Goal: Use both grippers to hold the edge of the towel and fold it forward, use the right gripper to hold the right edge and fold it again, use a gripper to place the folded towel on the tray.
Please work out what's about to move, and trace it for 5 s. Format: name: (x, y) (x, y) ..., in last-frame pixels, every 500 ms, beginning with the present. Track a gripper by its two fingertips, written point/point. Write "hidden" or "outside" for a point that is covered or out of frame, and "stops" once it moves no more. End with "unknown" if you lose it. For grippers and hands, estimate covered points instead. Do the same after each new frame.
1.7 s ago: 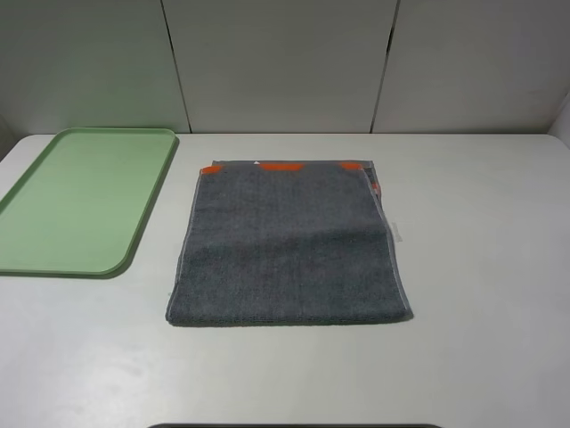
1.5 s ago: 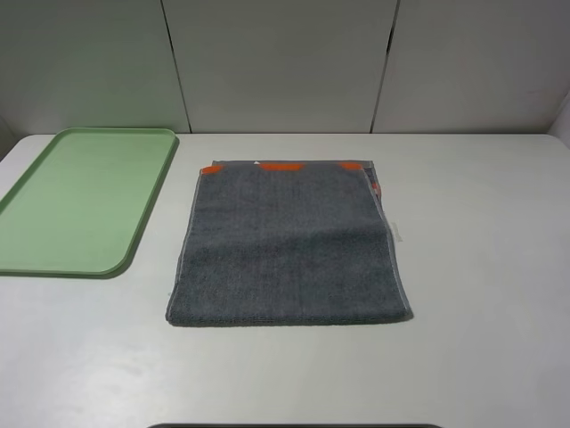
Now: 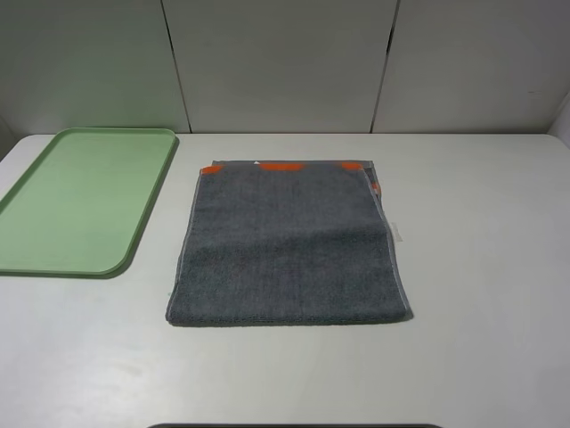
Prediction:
left gripper: outside (28, 170)/(0, 111) (73, 200)/(57, 131) (127, 244)/(121, 176) (163, 282)/(160, 230) (176, 313)/(179, 268) (175, 337)/(183, 293) (179, 344)/(189, 299) (178, 342)/(188, 299) (179, 347)/(190, 304) (179, 347)/(190, 304)
right gripper: outside (525, 260)/(568, 183) (491, 267)/(523, 184) (451, 278)/(469, 199) (424, 290)/(435, 220) (414, 293)/(424, 225) (412, 290)/(422, 222) (411, 290)/(421, 222) (411, 290)/(421, 222) (410, 290)/(421, 222) (409, 298)/(419, 228)

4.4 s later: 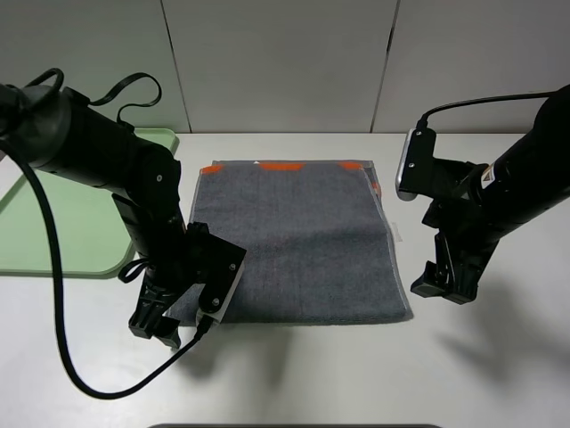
left gripper: (179, 347)/(190, 304) (179, 347)/(190, 304) (180, 347)/(190, 304) (181, 346)/(191, 304) (182, 345)/(192, 303) (183, 345)/(192, 303) (183, 345)/(192, 303) (183, 345)/(192, 303) (184, 342)/(192, 304) (190, 324)/(193, 309) (191, 307)/(193, 302)
right gripper: (411, 290)/(421, 222) (408, 294)/(419, 226) (405, 315)/(414, 247) (398, 328)/(407, 263) (393, 338)/(402, 275) (388, 339)/(398, 283) (384, 334)/(395, 289) (380, 314)/(389, 297) (382, 303)/(387, 296) (383, 302)/(387, 296) (383, 293)/(387, 287)

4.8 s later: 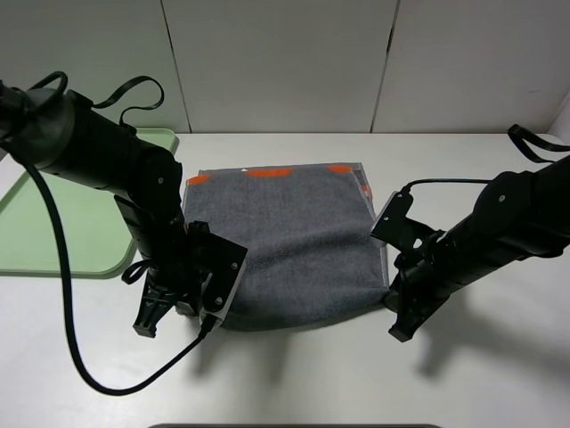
grey towel with orange patches: (281, 247) (281, 240) (275, 233) (272, 227) (274, 235) (270, 239) (265, 244) (262, 247) (263, 245) (266, 246) (269, 247)
left gripper: (193, 313)/(194, 309) (188, 298)/(190, 292) (167, 273)/(169, 268) (144, 250)/(146, 244) (129, 243)/(131, 236) (133, 231)/(135, 224) (147, 225)/(149, 219) (161, 220)/(163, 214) (167, 217)/(168, 209) (165, 220)/(163, 204) (164, 223)/(158, 198)
right gripper: (383, 301)/(387, 296) (383, 280)/(388, 273) (391, 260)/(396, 253) (405, 241)/(411, 233) (421, 234)/(427, 226) (406, 226)/(412, 218) (389, 222)/(394, 215) (375, 218)/(379, 211) (370, 213)/(372, 206) (367, 217)/(363, 208) (364, 221)/(353, 209)

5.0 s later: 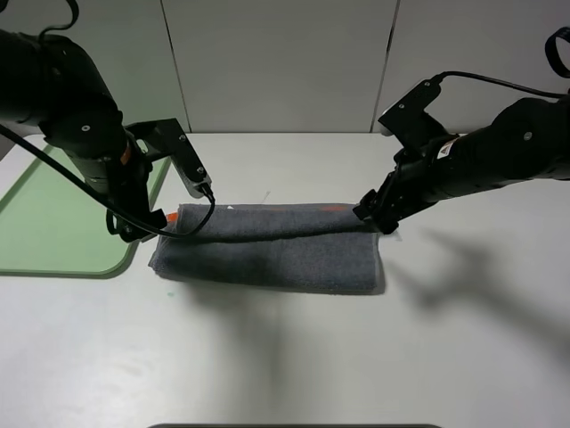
left gripper: (164, 223)/(158, 198) (164, 223)/(158, 198) (164, 223)/(158, 198) (165, 223)/(159, 198) (165, 223)/(159, 198) (164, 224)/(158, 199) (163, 224)/(157, 199) (165, 224)/(159, 199) (170, 223)/(163, 199) (175, 221)/(167, 198) (187, 233)/(178, 207)
right gripper: (363, 221)/(353, 210) (363, 222)/(352, 210) (365, 221)/(353, 208) (371, 215)/(363, 201) (409, 235)/(403, 218) (458, 267)/(451, 248) outside outside outside outside outside

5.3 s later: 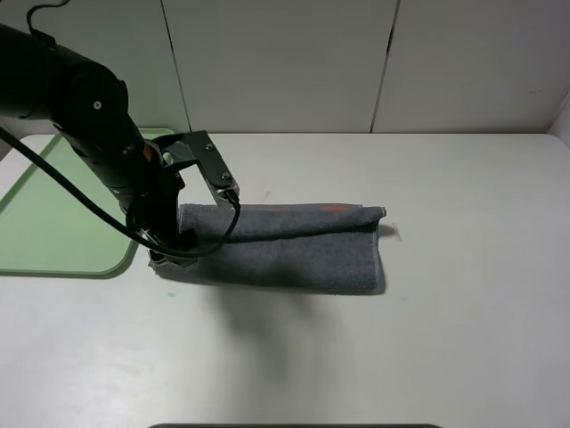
left gripper: (195, 241)/(185, 212) (240, 228)/(231, 197) (276, 234)/(267, 203) (283, 242)/(274, 212) (284, 245)/(276, 218) (285, 227)/(277, 203) (287, 200)/(277, 177) (288, 174)/(274, 154) (262, 180)/(217, 152) (231, 201)/(168, 166) (196, 222)/(128, 195)

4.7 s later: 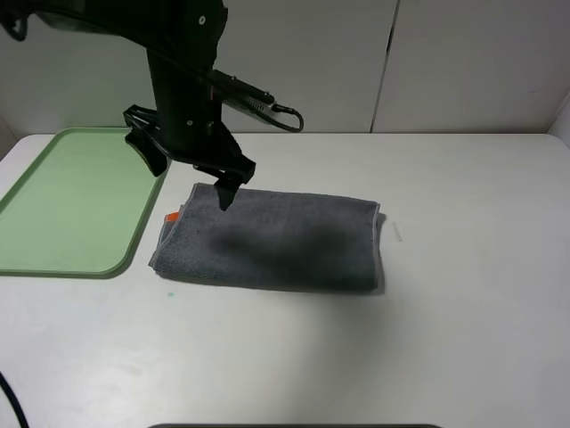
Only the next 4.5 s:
grey towel with orange patches: (271, 240) (271, 240) (271, 240) (271, 240) (268, 239) (265, 238) (248, 237) (226, 236) (208, 237) (230, 242)
left gripper: (224, 210)/(158, 177) (174, 231)/(105, 210) (187, 238)/(133, 223) (202, 243)/(160, 232) (200, 237)/(177, 231) (195, 234)/(186, 231) (178, 227)/(172, 224) (156, 217)/(150, 214) (147, 199)/(141, 197) (202, 197)/(196, 194)

